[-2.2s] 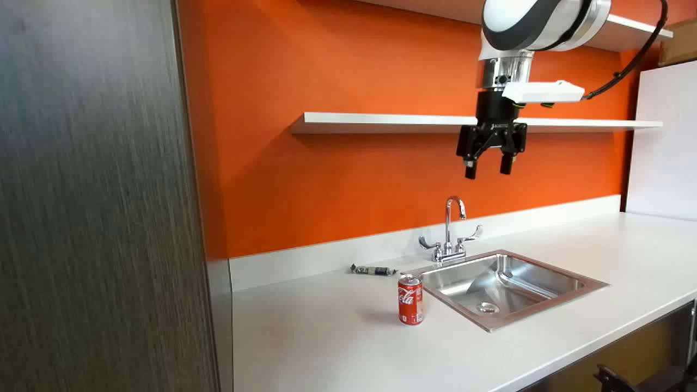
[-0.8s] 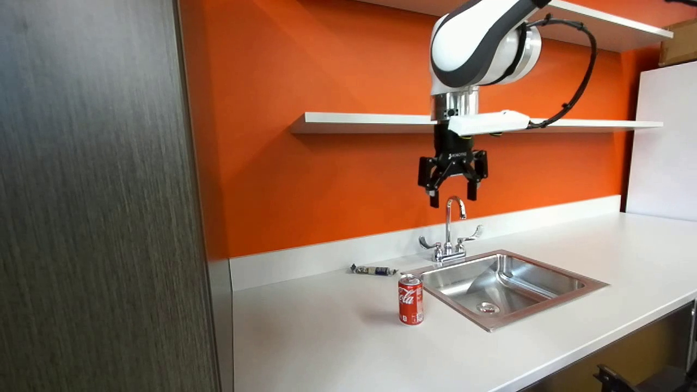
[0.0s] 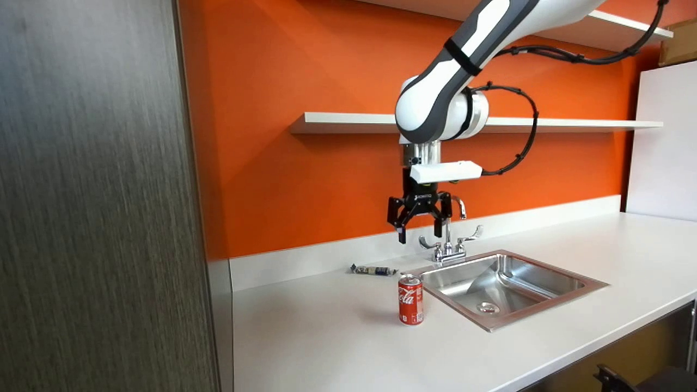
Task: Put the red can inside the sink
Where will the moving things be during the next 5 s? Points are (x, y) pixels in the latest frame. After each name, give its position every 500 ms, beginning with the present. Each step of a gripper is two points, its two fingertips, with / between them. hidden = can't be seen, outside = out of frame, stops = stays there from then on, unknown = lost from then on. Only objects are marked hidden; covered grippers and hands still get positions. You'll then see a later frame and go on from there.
red soda can: (411, 299) (411, 299) (411, 299) (411, 299) (411, 299) (411, 299) (411, 299) (410, 299) (408, 297) (412, 274) (416, 251)
gripper: (436, 236)/(405, 242) (426, 254)/(395, 261) (424, 270)/(393, 277) (427, 275)/(397, 281) (425, 279)/(395, 286) (428, 286)/(397, 295) (428, 287)/(396, 295) (425, 291)/(400, 297) (420, 291)/(400, 296) (419, 274)/(398, 278) (425, 248)/(405, 250)

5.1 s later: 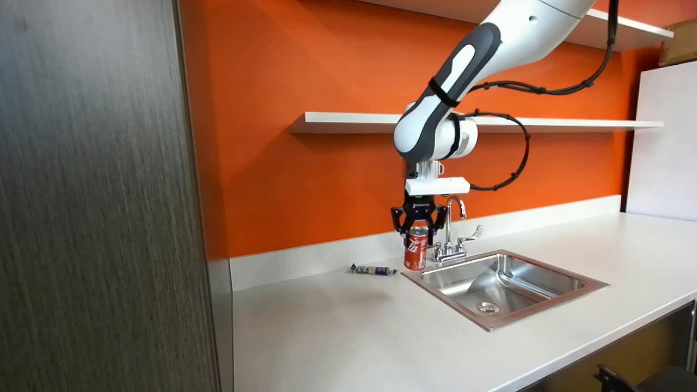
red soda can: (416, 248) (446, 250) (476, 252) (475, 277) (475, 296) (476, 304) stops
gripper: (428, 245)/(408, 247) (466, 234)/(445, 234) (488, 250)/(468, 250) (486, 276)/(466, 275) (486, 296)/(465, 295) (488, 306)/(467, 305) (489, 308)/(467, 308) (493, 305)/(462, 304) (492, 296)/(460, 295) (490, 276)/(460, 275) (494, 258)/(465, 261)

